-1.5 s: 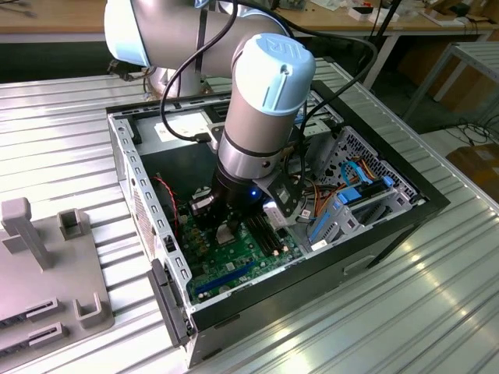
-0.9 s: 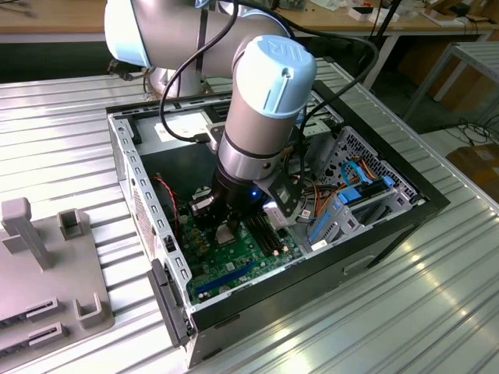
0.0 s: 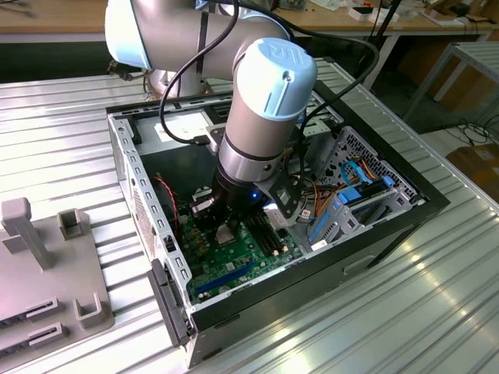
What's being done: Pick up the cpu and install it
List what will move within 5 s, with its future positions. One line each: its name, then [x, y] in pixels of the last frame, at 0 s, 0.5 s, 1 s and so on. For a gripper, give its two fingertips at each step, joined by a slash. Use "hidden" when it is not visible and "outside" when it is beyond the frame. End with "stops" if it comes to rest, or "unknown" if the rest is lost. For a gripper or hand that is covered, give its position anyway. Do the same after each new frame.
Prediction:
gripper: [232, 228]/[212, 235] [232, 229]/[212, 236] [232, 228]/[215, 235] [233, 229]/[216, 235] [233, 229]/[216, 235] [234, 229]/[216, 235] [234, 229]/[217, 235] [234, 228]/[217, 234] [235, 225]/[218, 231] [229, 226]/[225, 228] [227, 227]/[227, 227]

